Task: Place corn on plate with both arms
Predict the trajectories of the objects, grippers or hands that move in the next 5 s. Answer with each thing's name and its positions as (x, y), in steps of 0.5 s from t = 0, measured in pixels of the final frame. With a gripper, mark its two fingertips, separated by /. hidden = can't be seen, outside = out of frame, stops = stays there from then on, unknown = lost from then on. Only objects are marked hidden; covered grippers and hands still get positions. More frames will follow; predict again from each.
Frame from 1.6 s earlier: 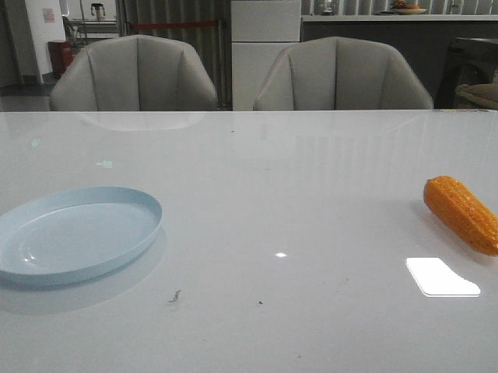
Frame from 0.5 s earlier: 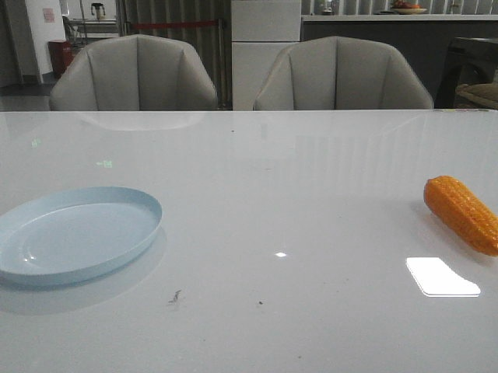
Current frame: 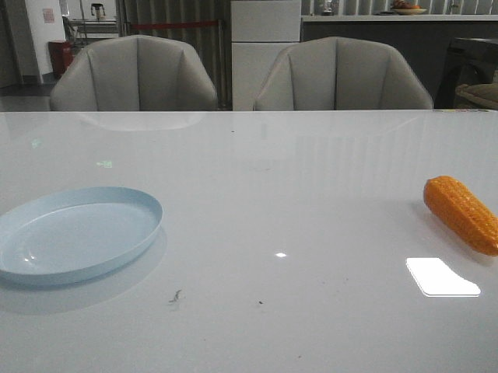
light blue plate: (75, 235) (75, 235) (75, 235) (75, 235) (75, 235) (75, 235) (69, 232) (97, 144) (193, 110) (246, 169) (260, 224)
robot's left gripper: outside outside outside outside outside outside/(1, 244) outside (13, 142)/(23, 140) (123, 108)/(132, 104) (170, 173)/(179, 171) (180, 200)/(210, 196)

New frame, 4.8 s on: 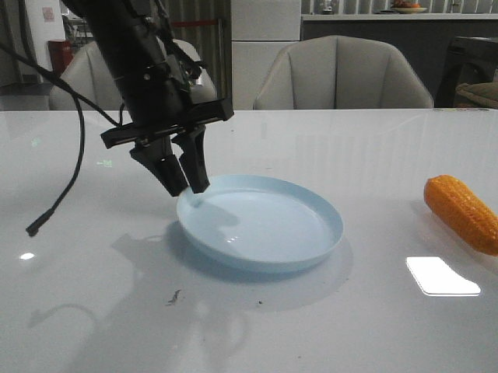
orange corn cob: (465, 215) (465, 215) (465, 215) (465, 215) (465, 215) (465, 215) (465, 213) (467, 206) (397, 163) (330, 153) (305, 185)
robot's left gripper: (182, 198)/(201, 195) (180, 190)/(210, 186) (109, 6)/(141, 10) outside outside outside stops
robot's right gripper: outside outside outside outside (458, 86)/outside (439, 184)/(491, 186) (437, 211)/(488, 213) (438, 210)/(481, 211) (367, 141)/(402, 141) (256, 163)/(291, 160) (243, 215)/(280, 208)

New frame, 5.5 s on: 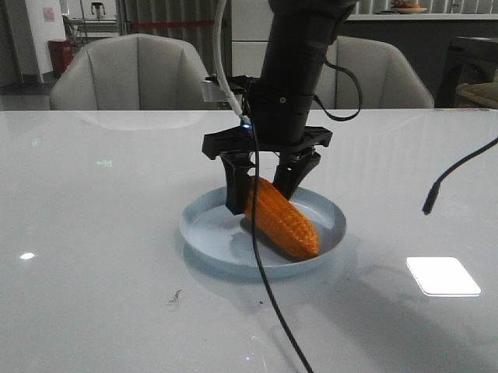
robot's right gripper: (236, 213)/(273, 207) (235, 214)/(275, 209) (230, 204)/(274, 199) (265, 22)/(312, 21) outside outside outside outside stops

